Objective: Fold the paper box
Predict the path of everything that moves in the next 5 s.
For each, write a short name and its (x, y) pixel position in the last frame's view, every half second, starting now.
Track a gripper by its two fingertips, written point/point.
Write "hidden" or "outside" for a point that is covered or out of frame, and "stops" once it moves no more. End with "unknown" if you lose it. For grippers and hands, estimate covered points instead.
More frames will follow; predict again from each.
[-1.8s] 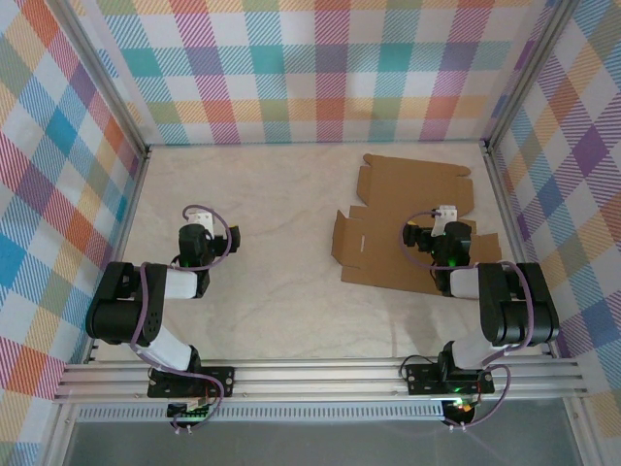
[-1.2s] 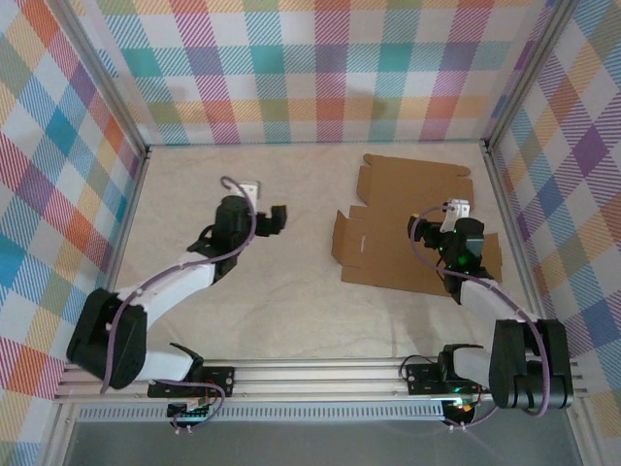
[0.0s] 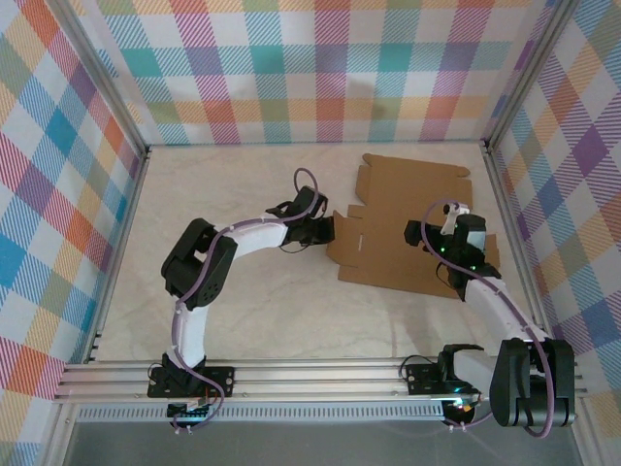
brown cardboard box blank: (411, 228) (354, 219) (330, 213) (326, 212) (325, 213) (319, 223) (312, 236) (307, 240) (307, 241) (304, 241) (300, 242)
robot's left gripper: (330, 235)/(330, 235) (278, 234)/(278, 234) (266, 255)/(266, 255) (247, 256)/(273, 233) (292, 203)/(323, 205) (260, 218)/(289, 210) (256, 260)/(284, 245) (261, 257)/(293, 246) (261, 235)/(282, 231) (259, 251)/(272, 247) (268, 232)/(300, 240)
robot's right gripper: (412, 224)/(443, 231) (412, 216)/(442, 226) (405, 215)/(426, 233) (399, 218)/(416, 239) (390, 232)/(403, 254) (381, 235)/(394, 258) (375, 220)/(389, 243) (374, 204)/(390, 223) (375, 232)/(393, 252) (364, 249)/(382, 270) (375, 249)/(394, 271)

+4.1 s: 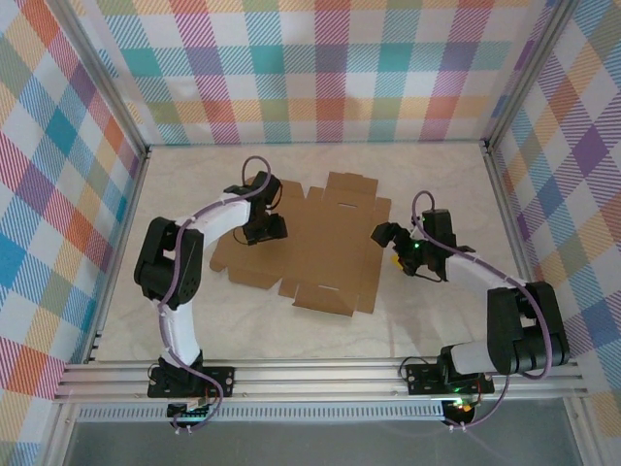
brown cardboard box blank: (307, 241) (303, 241) (300, 242) (297, 243) (297, 243) (297, 242) (300, 236) (301, 232) (304, 234) (312, 239) (322, 246)
robot's left gripper: (262, 240)/(279, 236) (258, 251)/(274, 245) (284, 229)/(313, 246) (322, 271)/(325, 302) (323, 305)/(320, 323) (322, 310)/(322, 311) (330, 294)/(330, 294) (333, 293)/(333, 293) (330, 280)/(336, 306) (293, 213)/(326, 228) (300, 236)/(324, 232)
robot's right gripper: (373, 237)/(391, 257) (362, 250)/(380, 271) (379, 246)/(398, 269) (385, 245)/(404, 268) (385, 246)/(404, 269) (385, 244)/(404, 267) (379, 230)/(389, 244) (370, 223)/(374, 229) (370, 227)/(370, 227) (374, 221)/(374, 221) (383, 229)/(384, 228)

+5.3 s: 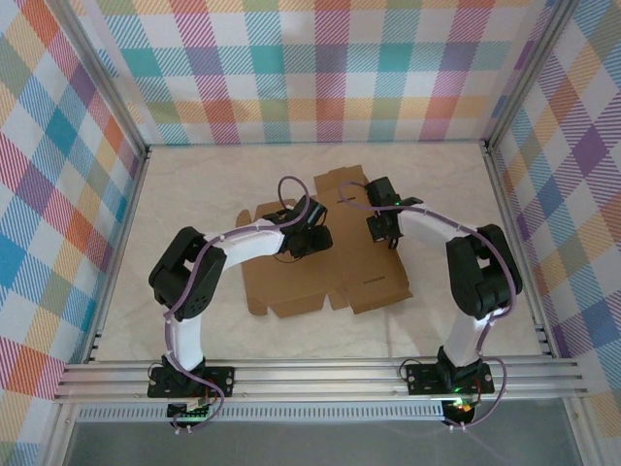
brown cardboard box blank: (325, 243) (323, 236) (323, 239) (316, 234) (312, 221) (312, 227) (307, 249) (308, 253) (308, 258) (311, 257) (316, 248)
robot's left gripper: (307, 247)/(324, 241) (306, 250)/(321, 243) (299, 248)/(320, 239) (294, 196)/(321, 181) (316, 158)/(345, 149) (332, 135)/(359, 129) (337, 145)/(361, 155) (320, 144)/(331, 162) (326, 153)/(328, 168) (328, 162)/(329, 166) (333, 158)/(333, 158)
robot's right gripper: (386, 227)/(387, 227) (383, 225)/(383, 224) (384, 225)/(384, 225) (383, 215)/(383, 215) (379, 207)/(380, 207) (377, 209)/(378, 209) (372, 214)/(372, 214) (368, 213)/(369, 212) (366, 214)/(367, 214) (369, 211)/(369, 210) (375, 201)/(375, 201)

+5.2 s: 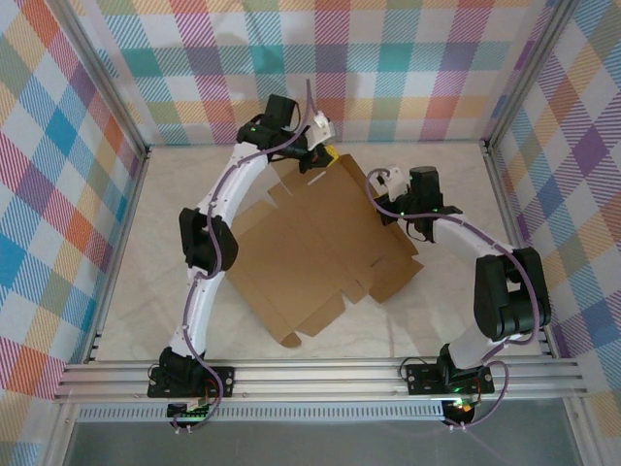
brown cardboard box blank: (317, 245) (316, 219) (317, 210) (317, 218) (316, 222) (319, 225) (322, 228) (323, 226) (324, 222) (331, 223) (339, 237)
robot's left gripper: (338, 158)/(338, 158) (361, 151)/(362, 152) (352, 145)/(364, 155) (279, 137)/(301, 146) (272, 161)/(286, 163) (284, 174)/(286, 174) (293, 188)/(296, 191) (303, 192)/(306, 197) (298, 184)/(312, 200) (265, 181)/(293, 184) (268, 187)/(291, 173)
robot's right gripper: (377, 199)/(377, 199) (383, 191)/(383, 191) (384, 188)/(385, 188) (382, 192)/(382, 191) (378, 195)/(379, 195) (378, 197)/(379, 196) (380, 198)/(380, 198) (383, 198)/(383, 197) (384, 197)/(385, 196) (392, 194)/(393, 194) (390, 193)/(390, 193)

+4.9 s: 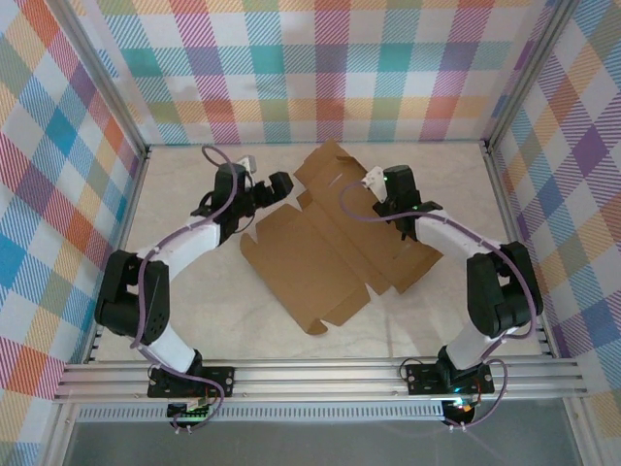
brown cardboard box blank: (339, 237) (343, 238) (348, 229) (333, 230) (328, 238) (325, 244) (323, 247) (321, 251) stops
robot's left gripper: (264, 193)/(289, 181) (262, 191)/(286, 175) (232, 198)/(254, 180) (213, 200)/(234, 180) (208, 204)/(228, 182) (211, 164)/(233, 145) (254, 168)/(273, 160) (262, 189)/(278, 177) (261, 196)/(275, 183) (268, 208)/(283, 196) (266, 209)/(283, 209)
robot's right gripper: (390, 194)/(390, 194) (391, 192)/(391, 192) (373, 176)/(373, 176) (342, 177)/(342, 176) (334, 191)/(334, 191) (332, 193)/(332, 193) (331, 195)/(331, 195) stops

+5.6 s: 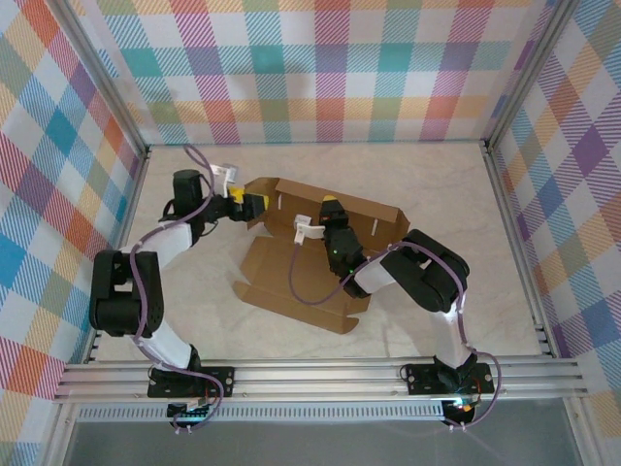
brown cardboard box blank: (320, 252) (322, 253) (323, 253) (324, 253) (326, 252) (329, 243) stops
robot's left gripper: (247, 193)/(267, 199) (212, 185)/(231, 184) (247, 194)/(259, 196) (261, 208)/(271, 211) (270, 216)/(279, 220) (274, 214)/(282, 217) (278, 210)/(284, 212) (283, 212)/(291, 214) (285, 207)/(293, 208) (287, 203)/(295, 204) (288, 201)/(295, 201)

